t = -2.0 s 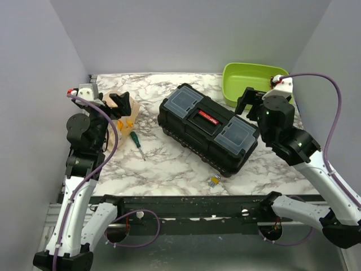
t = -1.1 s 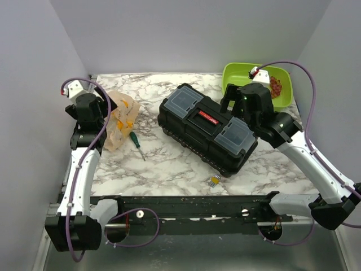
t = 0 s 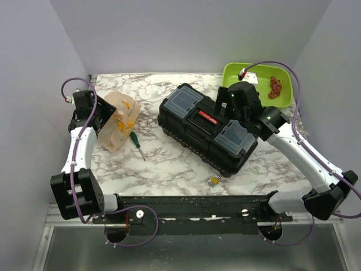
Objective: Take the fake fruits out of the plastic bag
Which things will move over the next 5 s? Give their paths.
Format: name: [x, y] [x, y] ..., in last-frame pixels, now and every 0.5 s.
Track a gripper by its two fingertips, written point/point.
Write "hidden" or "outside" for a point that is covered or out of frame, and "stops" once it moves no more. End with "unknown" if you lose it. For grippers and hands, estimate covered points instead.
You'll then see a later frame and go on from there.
translucent orange plastic bag: [118, 120] [118, 120] [118, 120] [118, 120] [117, 121] [116, 124] [131, 133] [151, 152] [154, 158] [156, 161] [157, 160]
robot's left gripper: [108, 117]/[115, 108] [110, 110]/[112, 108] [108, 102]/[109, 101] [105, 110]/[116, 99] [117, 111]/[117, 111] [110, 97]/[110, 97] [130, 106]/[130, 106] [157, 136]/[157, 136] [161, 140]/[167, 142] [130, 132]/[145, 132] [142, 140]/[155, 139]
robot's right gripper: [216, 105]/[237, 109] [215, 106]/[236, 109] [220, 104]/[241, 108] [221, 105]/[243, 110] [224, 109]/[246, 114] [227, 106]/[248, 114] [223, 103]/[244, 109] [203, 114]/[221, 112] [166, 157]/[180, 143] [151, 165]/[166, 153] [148, 165]/[162, 155]

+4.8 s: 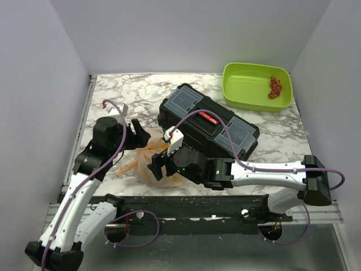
robot's left gripper: [137, 136]/[150, 135] [149, 142]/[154, 142] [153, 142]/[153, 142] [150, 142]/[150, 142] [145, 139]/[145, 139] [140, 137]/[140, 137] stops
robot's right gripper: [148, 165]/[163, 154] [147, 166]/[161, 155] [142, 166]/[156, 155] [145, 164]/[154, 158] [154, 163]/[154, 163] [170, 166]/[170, 166] [162, 168]/[166, 164] [141, 166]/[151, 157] [151, 162]/[155, 159] [169, 161]/[169, 161] [186, 166]/[186, 166]

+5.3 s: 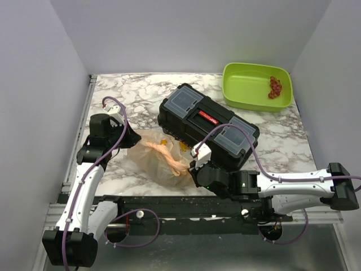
translucent orange plastic bag: [161, 158] [161, 158] [164, 158] [168, 160] [167, 161] [166, 160] [163, 154] stops
robot's left gripper: [141, 136]/[141, 136] [140, 136]/[141, 136] [149, 142]/[157, 147] [166, 149]/[174, 157] [166, 144]/[172, 147] [164, 143]/[164, 143] [140, 132]/[140, 132] [137, 132]/[137, 132] [122, 133]/[144, 136] [129, 168]/[144, 161] [141, 161]/[141, 161]
robot's right gripper: [188, 168]/[189, 168] [161, 166]/[169, 160] [172, 166]/[174, 164] [175, 166]/[177, 164] [174, 166]/[176, 163] [175, 165]/[177, 163] [184, 163]/[184, 163] [194, 169]/[194, 169] [192, 167]/[192, 167] [187, 165]/[187, 165] [185, 166]/[186, 165]

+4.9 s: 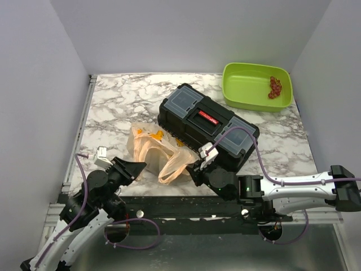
yellow fake fruit: hidden hidden hidden hidden hidden [164, 152] [166, 152] [168, 153] [171, 158] [173, 159] [173, 160]
robot's left gripper: [142, 164]/[145, 162] [135, 149]/[135, 149] [143, 150]/[143, 150] [143, 149]/[143, 149] [138, 146]/[138, 146] [132, 143]/[132, 143] [123, 141]/[123, 141] [121, 129]/[121, 129] [133, 128]/[133, 128] [132, 133]/[132, 133] [134, 135]/[134, 135]
robot's right gripper: [185, 165]/[186, 165] [176, 164]/[187, 157] [154, 172]/[173, 158] [161, 178]/[180, 166] [178, 173]/[198, 162] [192, 165]/[199, 161] [210, 156]/[210, 156] [213, 147]/[213, 147] [212, 142]/[212, 142] [199, 149]/[214, 142] [175, 145]/[198, 132]

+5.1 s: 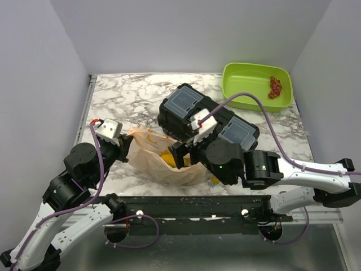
yellow fake fruit: [173, 161] [174, 162] [173, 161] [173, 161] hidden [169, 162] [170, 158] [171, 159] [176, 164] [178, 165] [179, 166]
robot's left gripper: [134, 135]/[134, 135] [134, 136]/[134, 136] [133, 137]/[133, 137] [134, 137]/[134, 137] [133, 138]/[133, 138] [128, 141]/[128, 141] [121, 143]/[121, 143] [116, 145]/[116, 145] [118, 142]/[118, 142] [124, 140]/[124, 140] [125, 139]/[125, 139]
robot's right gripper: [168, 145]/[191, 131] [157, 146]/[177, 133] [187, 128]/[210, 117] [150, 142]/[164, 128] [151, 150]/[159, 144] [177, 161]/[187, 152] [189, 147]/[201, 139] [191, 145]/[209, 134] [189, 133]/[209, 120] [157, 132]/[171, 118] [147, 156]/[154, 148]

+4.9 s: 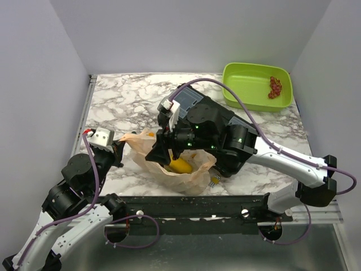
yellow fake fruit: [179, 165] [180, 166] hidden hidden hidden [168, 166] hidden hidden hidden [162, 158] [164, 154]
robot's left gripper: [125, 139]/[125, 139] [125, 139]/[125, 139] [126, 139]/[126, 139] [130, 143]/[130, 143] [130, 147]/[130, 147] [133, 146]/[133, 146] stops
robot's right gripper: [145, 156]/[152, 147] [163, 157]/[170, 151] [164, 176]/[175, 163] [168, 178]/[180, 164] [168, 174]/[181, 161] [160, 168]/[175, 154] [163, 165]/[169, 161] [164, 166]/[174, 158] [165, 166]/[174, 159] [162, 165]/[170, 158] [161, 159]/[170, 152]

